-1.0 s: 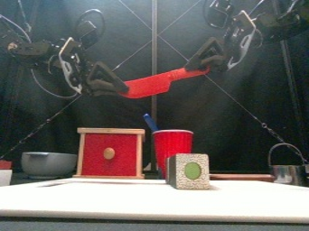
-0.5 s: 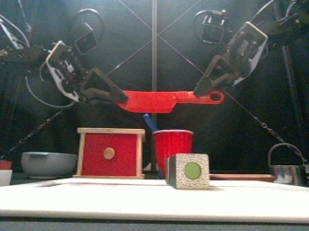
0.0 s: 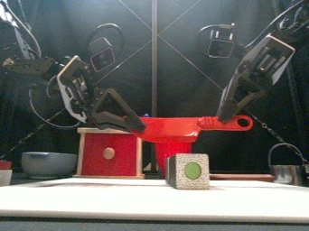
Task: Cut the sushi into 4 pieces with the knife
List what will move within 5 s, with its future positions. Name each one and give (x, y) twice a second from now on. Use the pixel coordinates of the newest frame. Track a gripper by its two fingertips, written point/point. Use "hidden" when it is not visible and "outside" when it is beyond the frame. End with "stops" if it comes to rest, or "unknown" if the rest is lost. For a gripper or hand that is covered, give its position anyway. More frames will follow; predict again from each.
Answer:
red plastic knife: (183, 128) (190, 142) (191, 149) (192, 162) (191, 159) (189, 142) (191, 136) (196, 144) (196, 169) (195, 168) (193, 129)
left gripper: (144, 128)/(140, 126) (150, 143)/(146, 141) (151, 151)/(146, 148) (150, 165)/(146, 162) (150, 161)/(146, 158) (148, 142)/(144, 140) (148, 137)/(144, 135) (150, 147)/(146, 145) (149, 173)/(145, 170) (151, 172)/(147, 169) (152, 127)/(148, 125)
right gripper: (222, 121)/(218, 119) (230, 136)/(225, 134) (231, 143)/(226, 141) (231, 157)/(226, 154) (228, 155)/(223, 152) (228, 138)/(223, 135) (233, 129)/(228, 127) (239, 137)/(233, 134) (240, 164)/(232, 160) (235, 165)/(228, 161) (230, 130)/(225, 128)

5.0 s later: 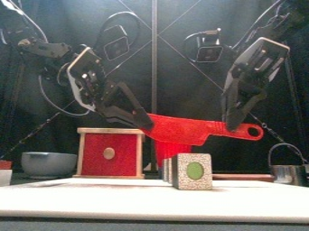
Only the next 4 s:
red plastic knife: (193, 129) (197, 132) (201, 136) (203, 140) (201, 147) (199, 153) (197, 168) (196, 166) (194, 158)
left gripper: (152, 127)/(148, 125) (153, 132)/(149, 130) (155, 137)/(150, 135) (154, 143)/(149, 141) (152, 151)/(147, 148) (149, 158)/(145, 156) (147, 174)/(143, 171) (148, 170)/(144, 167) (146, 162)/(142, 159)
right gripper: (230, 130)/(225, 128) (238, 132)/(232, 129) (246, 133)/(238, 129) (249, 136)/(241, 132) (246, 142)/(238, 137) (243, 147)/(235, 143) (241, 163)/(232, 157) (238, 164)/(230, 158) (238, 155)/(230, 150)

